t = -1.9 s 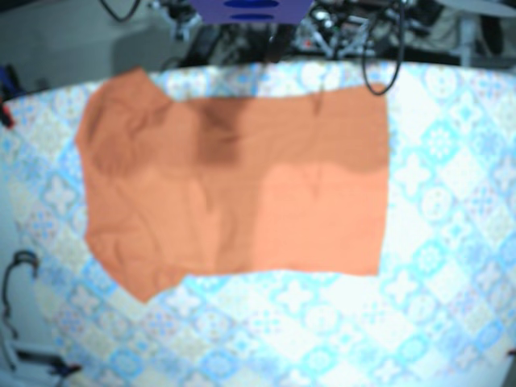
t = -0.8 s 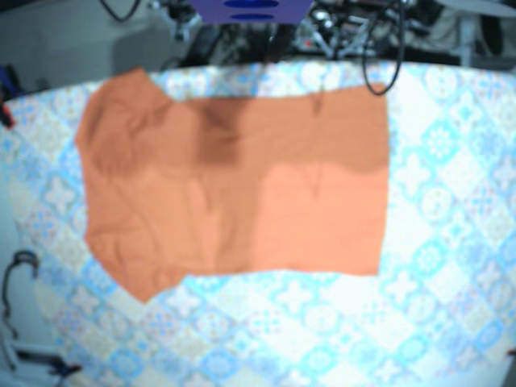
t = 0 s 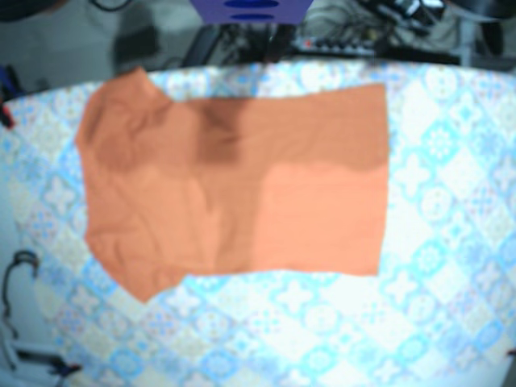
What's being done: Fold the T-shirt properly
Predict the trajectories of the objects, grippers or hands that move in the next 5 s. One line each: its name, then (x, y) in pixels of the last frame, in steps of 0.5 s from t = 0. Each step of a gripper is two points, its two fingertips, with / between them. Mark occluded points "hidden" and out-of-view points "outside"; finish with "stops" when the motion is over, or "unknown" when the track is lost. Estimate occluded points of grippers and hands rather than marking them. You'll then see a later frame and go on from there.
robot's left gripper: outside (418, 43)/(414, 37) (408, 72)/(405, 67) (387, 105)/(382, 94) (387, 103)/(382, 91) (387, 103)/(382, 91) (386, 103)/(381, 91) (390, 99)/(385, 87) (390, 99)/(385, 87) stops
robot's right gripper: outside (70, 20)/(66, 23) (72, 64)/(69, 68) (99, 60)/(90, 77) (128, 60)/(119, 77) (134, 78)/(125, 95) (142, 69)/(132, 86) (90, 93)/(80, 110) (71, 103)/(59, 119) (67, 88)/(55, 104) (78, 90)/(68, 106)

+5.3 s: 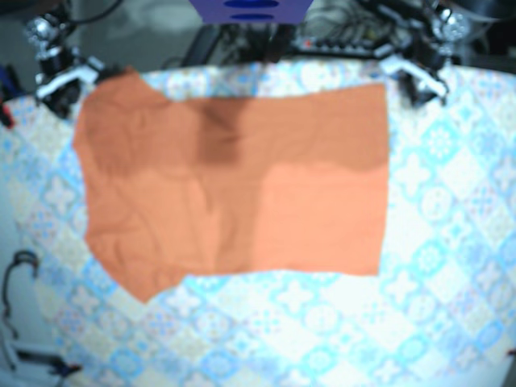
robot's left gripper: (394, 98)/(389, 86) (394, 99)/(389, 87) (391, 97)/(385, 85) (390, 96)/(385, 85) (396, 95)/(391, 83) (387, 106)/(383, 95) (370, 87)/(367, 75) (366, 86)/(363, 74) (366, 98)/(363, 86) (363, 98)/(361, 86) (356, 89)/(356, 87)
robot's right gripper: (83, 89)/(73, 104) (98, 86)/(89, 101) (109, 88)/(100, 103) (111, 94)/(110, 96) stops

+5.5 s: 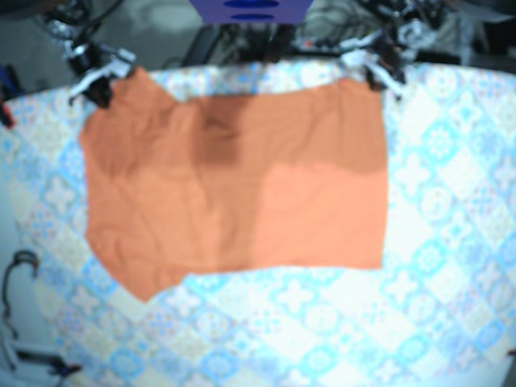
orange T-shirt: (228, 180) (226, 171) (226, 160) (228, 148) (228, 148) (228, 159) (228, 169) (231, 173) (236, 175) (237, 179) (235, 181)
robot's left gripper: (354, 81)/(353, 80) (360, 82)/(360, 81) (366, 66)/(366, 65) (374, 58)/(373, 57) (374, 56)/(373, 55) (377, 92)/(376, 90) (384, 118)/(384, 117) (388, 123)/(387, 122) (392, 121)/(392, 120) (395, 137)/(395, 136) (396, 143)/(396, 142)
robot's right gripper: (111, 92)/(110, 94) (95, 86)/(94, 88) (91, 75)/(90, 77) (87, 65)/(86, 67) (84, 67)/(83, 68) (83, 99)/(82, 101) (85, 122)/(84, 123) (87, 126)/(86, 128) (100, 131)/(99, 132) (103, 138)/(103, 139) (90, 127)/(90, 129)

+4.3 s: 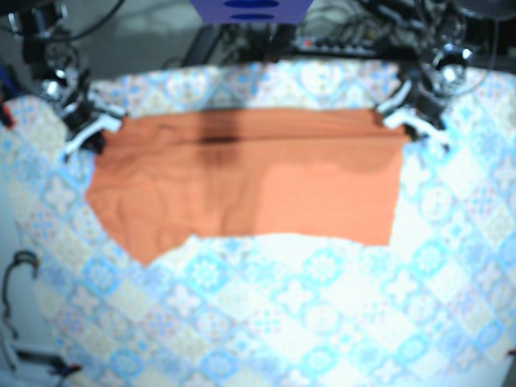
orange T-shirt: (238, 177) (235, 181) (235, 182) (235, 183) (235, 183) (235, 182) (229, 181) stops
robot's left gripper: (395, 131)/(394, 130) (396, 143)/(396, 142) (400, 143)/(399, 142) (396, 144)/(395, 143) (397, 151)/(397, 150) (393, 146)/(392, 145) (398, 152)/(391, 140) (398, 151)/(391, 138) (398, 151)/(391, 138) (398, 146)/(390, 133) (397, 142)/(390, 129)
robot's right gripper: (104, 138)/(103, 140) (91, 130)/(90, 132) (91, 128)/(90, 130) (88, 140)/(87, 142) (86, 141)/(85, 142) (86, 140)/(85, 142) (85, 138)/(83, 142) (86, 137)/(82, 145) (89, 132)/(78, 157) (93, 140)/(82, 166) (104, 153)/(93, 180)

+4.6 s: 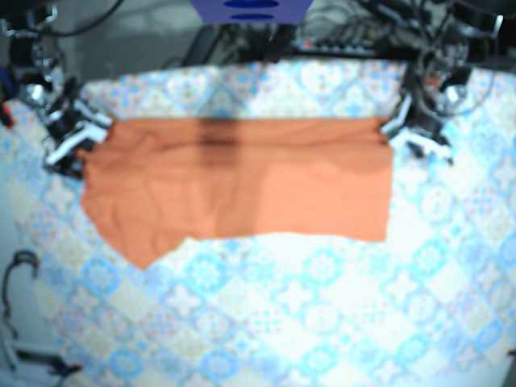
orange T-shirt: (228, 181) (226, 182) (225, 183) (218, 183) (208, 182) (200, 182) (200, 182) (200, 182) (201, 182) (201, 182) (203, 177)
robot's left gripper: (398, 146)/(390, 133) (397, 142)/(390, 130) (397, 140)/(390, 127) (398, 140)/(390, 127) (398, 140)/(390, 127) (398, 137)/(390, 125) (365, 155)/(365, 155) (329, 126)/(329, 126) (326, 122)/(326, 122) (324, 106)/(324, 106) (324, 95)/(324, 95)
robot's right gripper: (94, 143)/(82, 169) (102, 151)/(91, 177) (101, 156)/(89, 181) (93, 157)/(81, 182) (83, 157)/(70, 181) (71, 146)/(57, 170) (71, 146)/(57, 169) (72, 146)/(58, 170) (73, 143)/(59, 167) (75, 137)/(61, 161) (75, 129)/(62, 152)

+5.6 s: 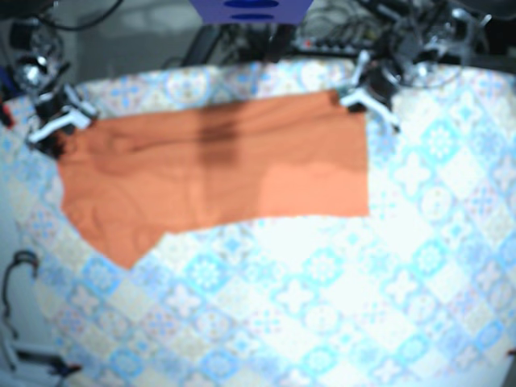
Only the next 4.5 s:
orange T-shirt: (207, 168) (207, 164) (211, 156) (214, 150) (215, 147) (215, 147) (215, 147) (215, 147) (220, 146) (230, 146)
robot's left gripper: (328, 81)/(328, 81) (331, 79)/(331, 79) (340, 71)/(340, 71) (350, 67)/(350, 67) (353, 67)/(353, 67) (353, 68)/(353, 68) (354, 73)/(354, 73) (354, 73)/(354, 73) (356, 77)/(356, 77) (368, 94)/(368, 94)
robot's right gripper: (76, 118)/(63, 141) (80, 102)/(67, 126) (80, 98)/(67, 121) (81, 90)/(68, 114) (83, 84)/(71, 108) (81, 87)/(68, 112) (80, 99)/(66, 124) (82, 103)/(68, 128) (78, 112)/(64, 137) (80, 119)/(66, 144)

